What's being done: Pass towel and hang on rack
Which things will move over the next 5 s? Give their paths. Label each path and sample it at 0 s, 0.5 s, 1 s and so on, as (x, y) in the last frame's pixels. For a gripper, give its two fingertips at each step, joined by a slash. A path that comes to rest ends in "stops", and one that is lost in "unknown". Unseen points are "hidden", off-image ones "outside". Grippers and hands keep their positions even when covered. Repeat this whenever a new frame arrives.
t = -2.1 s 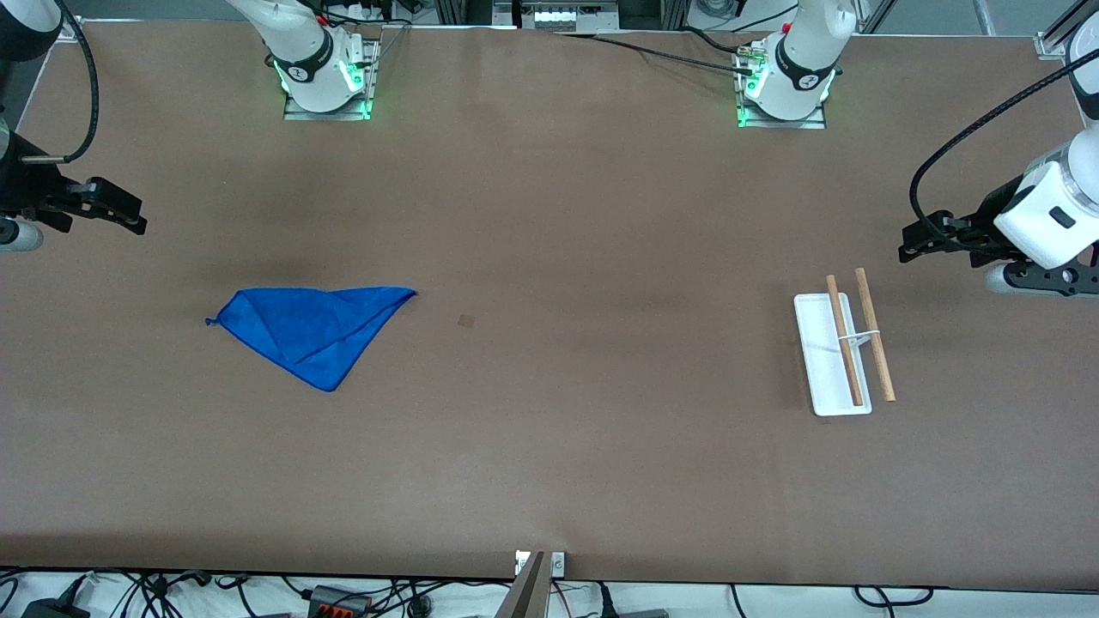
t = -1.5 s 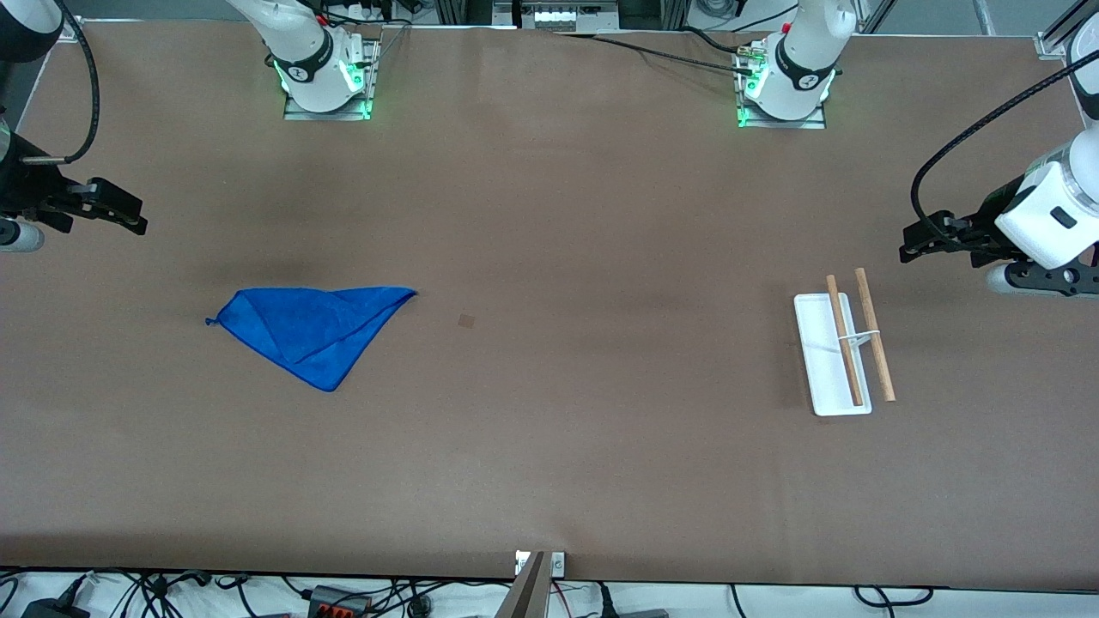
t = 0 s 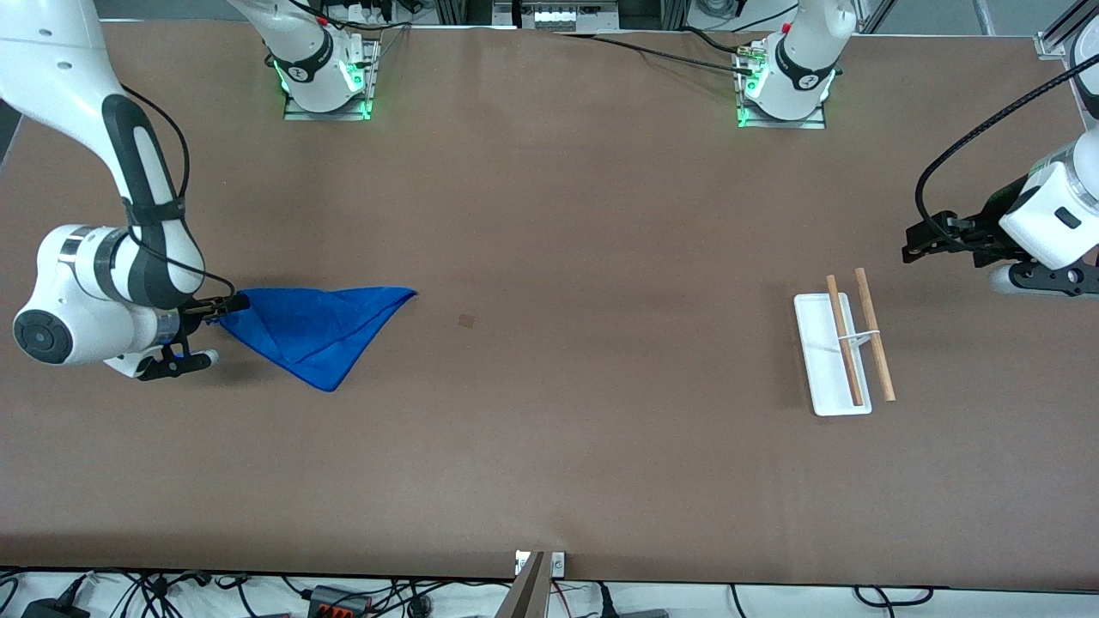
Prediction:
blue towel: (314, 330) (314, 330) (314, 330) (314, 330) (314, 330) (314, 330) (314, 330) (314, 330) (313, 332) (330, 336) (512, 273)
robot's right gripper: (199, 311)/(243, 301) (197, 328)/(232, 306) (212, 320)/(235, 304) (219, 311)/(236, 299) (223, 310)/(237, 301) (223, 317)/(237, 308) (231, 318)/(239, 312) (237, 316)/(238, 316) (214, 327)/(215, 327) (271, 310)/(272, 309) (479, 225)/(481, 224)

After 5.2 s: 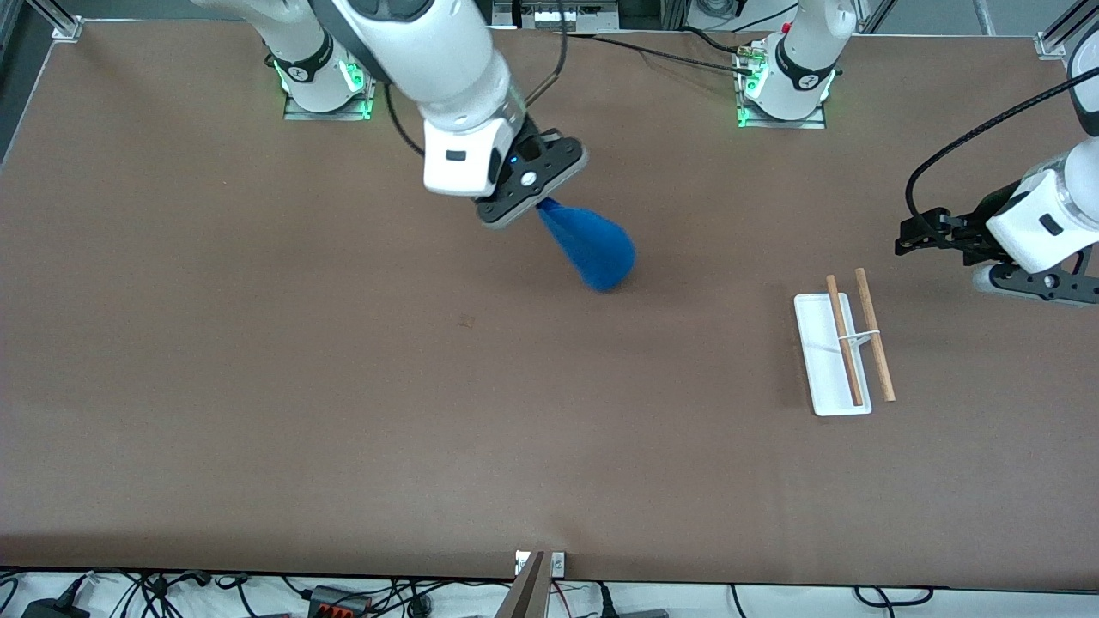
blue towel: (591, 245) (584, 259) (633, 241) (637, 239) (632, 242) (631, 243) (629, 245) (620, 248) (605, 252) (609, 267) (639, 296)
robot's left gripper: (899, 248)/(961, 259) (895, 242)/(955, 255) (844, 247)/(887, 278) (780, 273)/(792, 319) (674, 286)/(674, 336) (628, 277)/(627, 326) (659, 261)/(652, 311) (632, 234)/(624, 279) (596, 259)/(596, 268) (606, 282)/(606, 283) (635, 289)/(635, 291)
robot's right gripper: (537, 202)/(538, 201) (608, 175)/(609, 174) (621, 171)/(623, 170) (627, 170)/(628, 169) (627, 172)/(628, 171) (627, 173)/(628, 172) (627, 173)/(628, 172) (627, 173)/(628, 172) (627, 173)/(628, 172) (625, 175)/(629, 172) (562, 223)/(610, 199)

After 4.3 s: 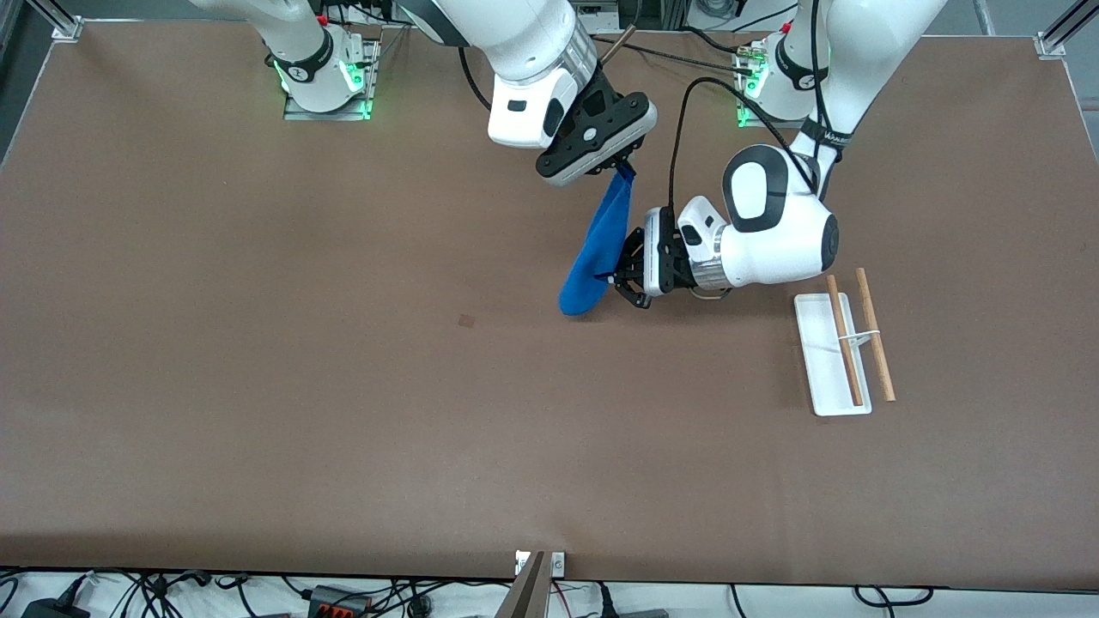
blue towel: (596, 254) (626, 283) (682, 299) (805, 280) (808, 273) (818, 296) (847, 300) (877, 305) (890, 313) (901, 323) (908, 330)
robot's left gripper: (598, 274)/(598, 275) (621, 292)/(621, 294) (695, 271)/(695, 273) (825, 258)/(826, 259) (849, 241)/(851, 242) (854, 271)/(856, 271) (900, 283)/(901, 284) (931, 272)/(933, 273) (931, 296)/(932, 298) (949, 299)/(950, 301) (968, 302)/(969, 304)
robot's right gripper: (627, 173)/(628, 172) (599, 196)/(627, 180) (539, 236)/(603, 206) (502, 254)/(567, 230) (351, 298)/(413, 296) (231, 329)/(291, 337) (93, 315)/(156, 324) (58, 290)/(126, 292) (83, 248)/(148, 250) (83, 236)/(149, 239) (75, 237)/(142, 239)

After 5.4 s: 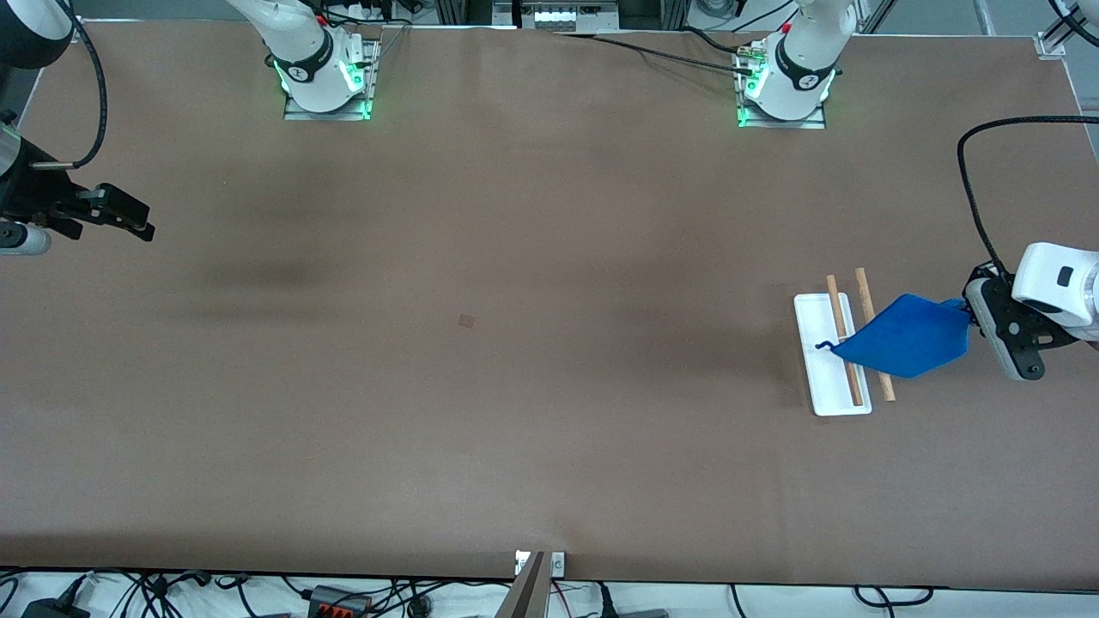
blue towel: (905, 336) (885, 349) (869, 351) (858, 333) (852, 332) stops
robot's left gripper: (953, 312)/(954, 314) (929, 326)/(930, 327) (906, 323)/(907, 325) (896, 297)/(897, 299) (882, 299)/(883, 301) (877, 303)/(878, 304) (887, 299)/(892, 307) (883, 283)/(908, 322) (902, 272)/(933, 318) (920, 263)/(958, 308) (919, 264)/(964, 305)

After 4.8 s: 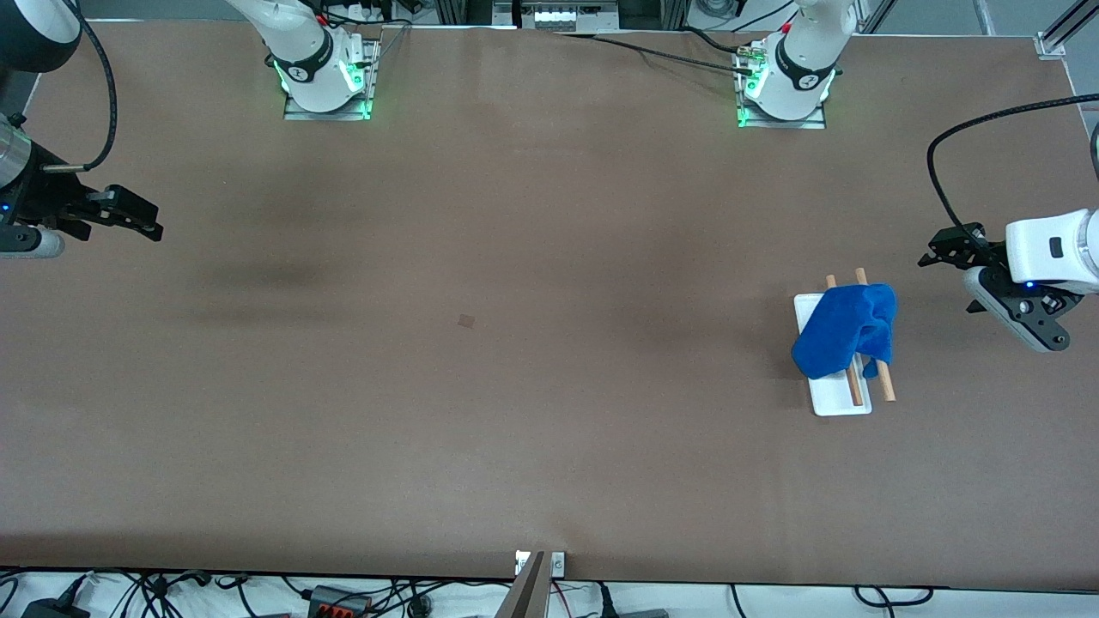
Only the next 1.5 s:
robot's left gripper: (924, 263)/(968, 305) (930, 261)/(983, 298) (923, 244)/(987, 267) (918, 230)/(984, 245)

